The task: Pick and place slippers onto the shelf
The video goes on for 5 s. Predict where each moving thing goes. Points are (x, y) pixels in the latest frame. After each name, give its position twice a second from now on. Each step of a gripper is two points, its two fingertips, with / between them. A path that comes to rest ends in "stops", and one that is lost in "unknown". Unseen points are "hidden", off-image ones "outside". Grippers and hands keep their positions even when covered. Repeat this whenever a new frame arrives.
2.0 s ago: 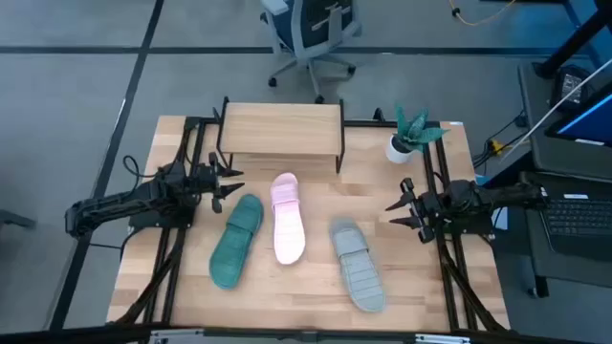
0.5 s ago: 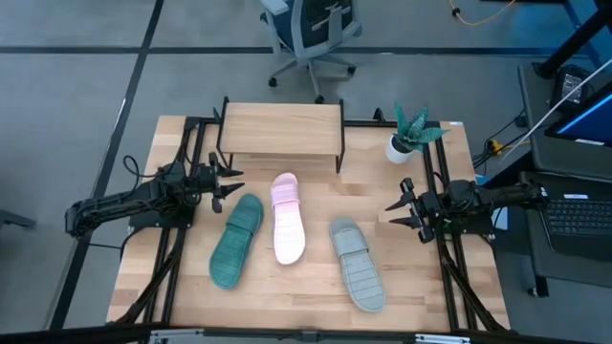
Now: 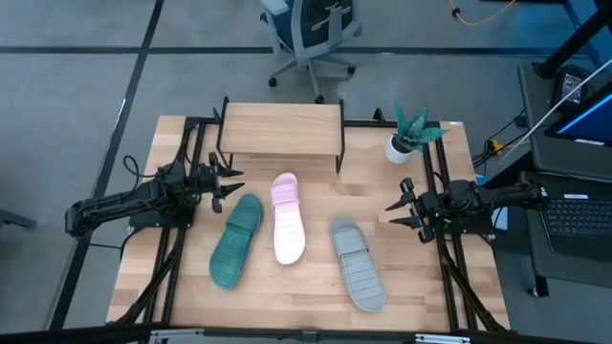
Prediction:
robot's left gripper: (244, 174)/(245, 184) (244, 174)/(245, 184) (244, 174)/(245, 184) (244, 174)/(245, 183) (244, 190)/(241, 200) (244, 186)/(243, 192) (244, 189)/(244, 190) (244, 188)/(244, 189) (244, 186)/(244, 187) (242, 190)/(241, 191) (241, 196)/(241, 196)

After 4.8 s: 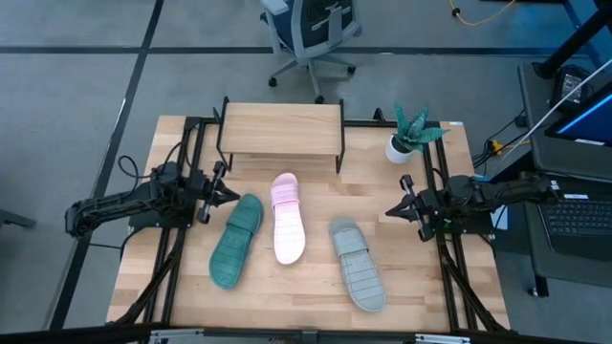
robot's right gripper: (386, 215)/(386, 214) (382, 225)/(381, 225) (377, 231)/(377, 231) (375, 239)/(375, 238) (372, 247)/(372, 247) (368, 241)/(368, 240) (367, 247)/(366, 235) (360, 255)/(359, 241) (356, 259)/(354, 246) (354, 254)/(352, 242) (353, 249)/(352, 240)

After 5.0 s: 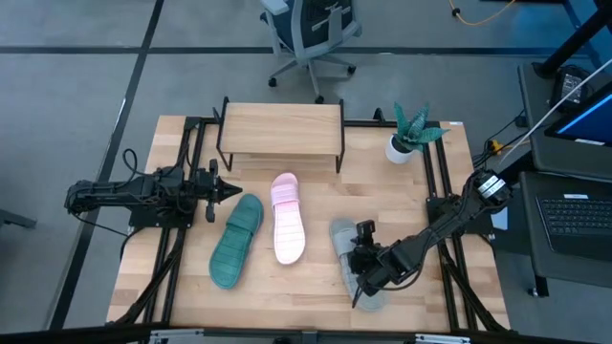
grey slipper: (358, 264) (358, 264) (358, 264) (358, 264) (355, 262) (352, 253) (346, 229) (340, 201) (334, 176) (326, 151) (321, 134)
robot's right gripper: (353, 249)/(352, 240) (354, 249)/(353, 244) (353, 249)/(352, 243) (352, 247)/(352, 247) (350, 245)/(350, 244) (347, 237)/(347, 236) (341, 212)/(341, 211) (338, 181)/(338, 180) (337, 158)/(337, 157) (325, 132)/(325, 132) (320, 114)/(320, 113)

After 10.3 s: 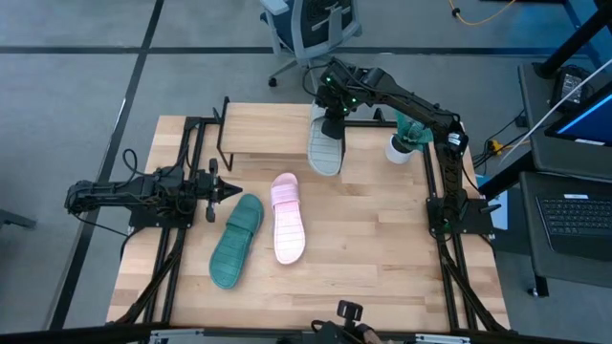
robot's left gripper: (243, 190)/(243, 190) (243, 190)/(243, 190) (243, 190)/(243, 190) (243, 190)/(243, 190) (243, 190)/(243, 190) (243, 192)/(243, 192) (243, 194)/(243, 194) (241, 188)/(241, 188) (247, 183)/(247, 183) (266, 196)/(266, 196) (279, 203)/(279, 203)
robot's right gripper: (326, 119)/(327, 116) (325, 121)/(327, 115) (324, 119)/(326, 111) (324, 118)/(327, 110) (312, 151)/(312, 143) (315, 175)/(315, 168) (355, 194)/(354, 187) (363, 205)/(362, 198) (364, 206)/(363, 199) (365, 209)/(364, 202) (366, 212)/(364, 205)

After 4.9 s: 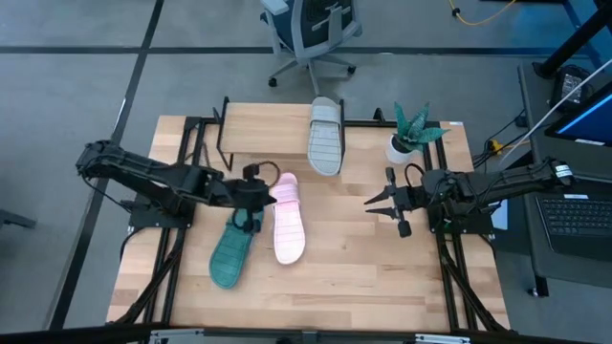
robot's left gripper: (277, 201)/(277, 201) (283, 207)/(283, 207) (284, 199)/(284, 199) (284, 193)/(284, 193) (284, 191)/(285, 203) stops

